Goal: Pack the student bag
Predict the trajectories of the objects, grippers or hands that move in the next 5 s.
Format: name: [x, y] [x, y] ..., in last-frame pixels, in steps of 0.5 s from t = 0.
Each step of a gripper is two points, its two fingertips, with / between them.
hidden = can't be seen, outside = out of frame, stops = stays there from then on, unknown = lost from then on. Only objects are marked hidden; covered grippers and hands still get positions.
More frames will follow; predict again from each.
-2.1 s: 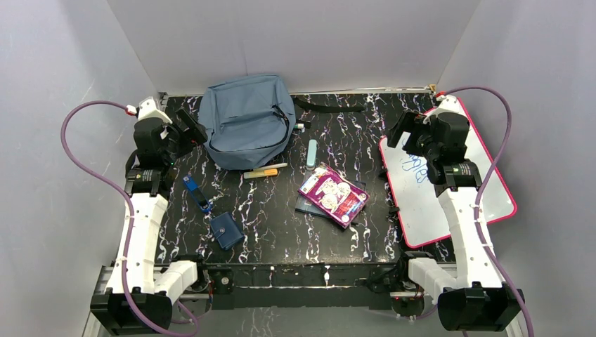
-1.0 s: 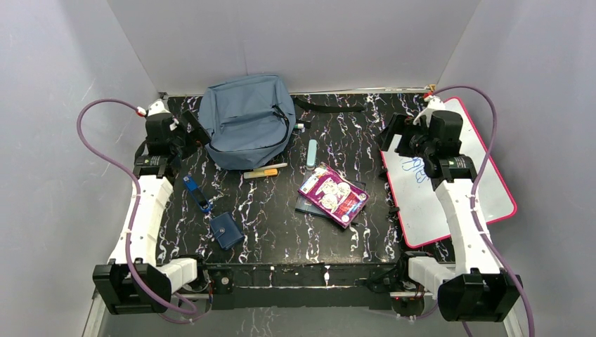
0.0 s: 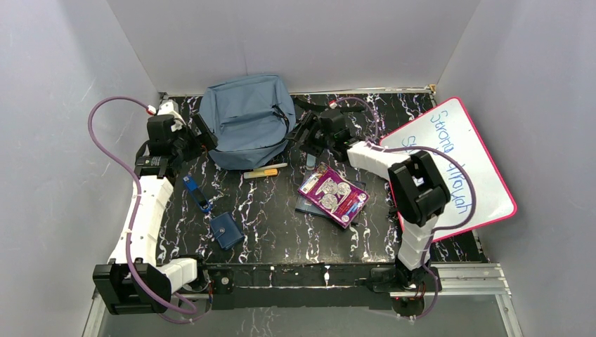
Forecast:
blue-grey backpack: [247, 122] [246, 121] [243, 118] [240, 108] [246, 101] [288, 93] [309, 98] [309, 104] [305, 107] [300, 120] [307, 106]
green and white glue stick: [292, 126] hidden hidden [292, 126] [292, 126] [292, 126] hidden hidden hidden hidden [265, 159]
robot's right gripper: [286, 137]/[299, 147] [274, 134]/[285, 144] [269, 125]/[269, 125] [259, 103]/[259, 103] [259, 88]/[259, 88] [301, 73]/[301, 74] [327, 71]/[327, 71] [318, 77]/[318, 77] [311, 87]/[311, 87] [308, 90]/[308, 90] [319, 70]/[319, 70]

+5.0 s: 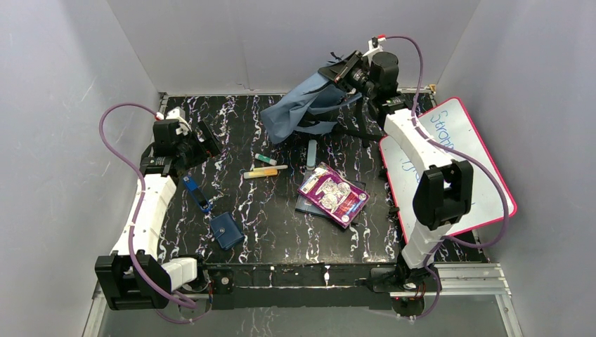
blue-grey backpack: [307, 105] [306, 104] [306, 103] [315, 91] [323, 97] [329, 138] [335, 178] [324, 183] [308, 191] [306, 195] [304, 197]
robot's left gripper: [199, 157]/[223, 145] [203, 158]/[226, 146] [205, 158]/[227, 146] [210, 149]/[232, 140] [211, 149]/[233, 140] [211, 144]/[233, 136] [203, 124]/[226, 116] [211, 114]/[235, 112] [221, 122]/[244, 127] [252, 124]/[262, 157] [277, 137]/[277, 173]
robot's right gripper: [319, 70]/[319, 70] [316, 75]/[316, 75] [315, 77]/[315, 77] [320, 71]/[321, 71] [330, 39]/[330, 39] [348, 60]/[348, 60] [350, 147]/[350, 146] [300, 192]/[300, 192] [321, 191]/[321, 191] [336, 198]/[336, 197] [331, 198]/[331, 198]

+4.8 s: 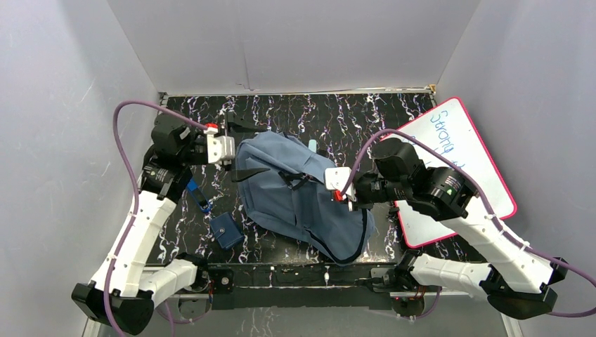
robot's left gripper: [269, 131]/[271, 168] [287, 145]/[285, 180] [286, 158]/[285, 169] [284, 165]/[284, 168] [285, 160]/[285, 163] stops
robot's right gripper: [332, 197]/[332, 197] [331, 198]/[331, 198] [331, 197]/[331, 197] [332, 198]/[336, 178] [345, 152]/[353, 150] [301, 151]/[305, 154] [313, 163]/[318, 166] [304, 163]/[310, 168] [304, 159]/[307, 163] [317, 158]/[317, 158] [363, 169]/[363, 169]

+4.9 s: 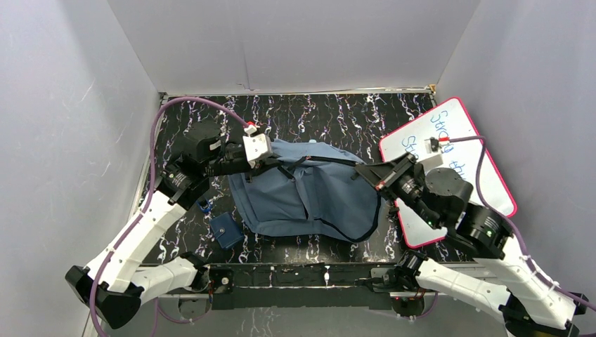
blue-grey backpack: [304, 191] [325, 197] [323, 195] [315, 188] [304, 185] [295, 185] [306, 194] [325, 198] [316, 192] [313, 194] [311, 185]
robot's left gripper: [283, 158]/[284, 161] [279, 147]/[286, 181] [283, 122]/[290, 163] [300, 115]/[303, 153] [301, 138]/[301, 142] [291, 134]/[292, 137] [277, 126]/[286, 155] [285, 120]/[292, 155] [297, 109]/[300, 146] [303, 132]/[302, 147] [305, 134]/[305, 137]
robot's right gripper: [357, 166]/[357, 166] [374, 165]/[374, 165] [330, 142]/[330, 142] [307, 144]/[307, 144] [316, 143]/[316, 143] [360, 159]/[360, 159] [377, 166]/[377, 166] [338, 142]/[338, 142] [325, 148]/[325, 148] [323, 149]/[323, 149] [340, 155]/[340, 155]

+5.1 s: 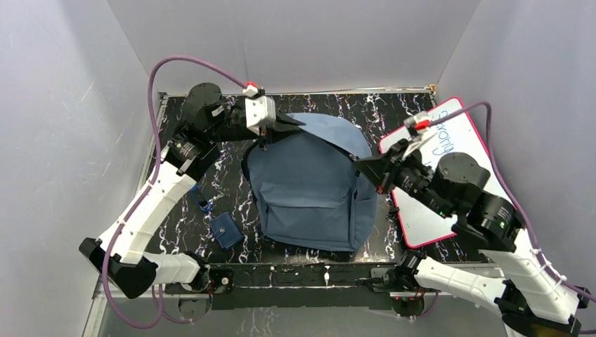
blue-grey backpack: [310, 182] [318, 168] [314, 165] [299, 149] [293, 101] [271, 73] [238, 78] [212, 98] [215, 104] stops
green and white glue stick: hidden hidden hidden hidden hidden [271, 152] [273, 147] [275, 143] [278, 139] [278, 134] [279, 134]
robot's left gripper: [305, 124]/[305, 127] [304, 100]/[305, 103] [308, 104]/[309, 106] [298, 89]/[299, 91] [274, 24]/[276, 26] outside [200, 4]/[203, 5] [194, 36]/[196, 37] [196, 53]/[198, 53] [200, 61]/[202, 61] [200, 63]/[203, 64]
robot's right gripper: [355, 160]/[355, 160] [379, 174]/[379, 174] [378, 188]/[378, 188] [385, 164]/[394, 164] [345, 151]/[356, 149] [344, 157]/[355, 156] [321, 160]/[333, 158] [307, 149]/[320, 142] [280, 135]/[290, 125] [278, 140]/[285, 129] [279, 138]/[281, 134]

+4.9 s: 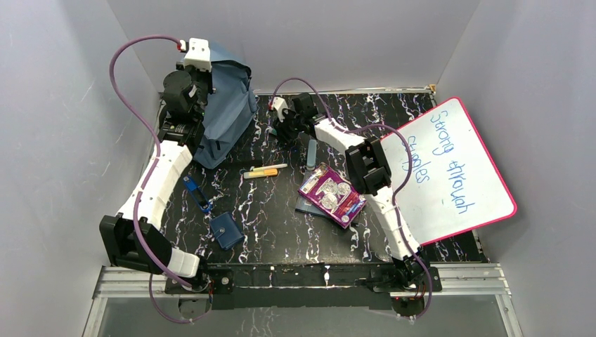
blue-grey backpack: [219, 105] [221, 107] [225, 111] [227, 113] [229, 113] [230, 114] [230, 115] [230, 116] [231, 119] stops
green and white glue stick: [278, 134] [285, 133] [274, 174] [280, 202] [280, 203] [279, 206] [279, 205] [281, 203] [283, 200] stops
robot's left gripper: [200, 63]/[202, 63] [203, 70]/[206, 71] [207, 85]/[209, 85] [219, 89]/[221, 89] [223, 90]/[225, 90] [228, 94]/[230, 94] [230, 97]/[235, 97] [226, 97]/[245, 100] [220, 93]/[245, 97] [202, 92]/[230, 100] [207, 121]/[232, 134]
robot's right gripper: [278, 139]/[282, 133] [282, 136]/[283, 135] [271, 167]/[272, 164] [284, 201]/[286, 198] [280, 199]/[287, 190] [266, 165]/[274, 153] [264, 160]/[271, 143] [249, 140]/[255, 123] stops

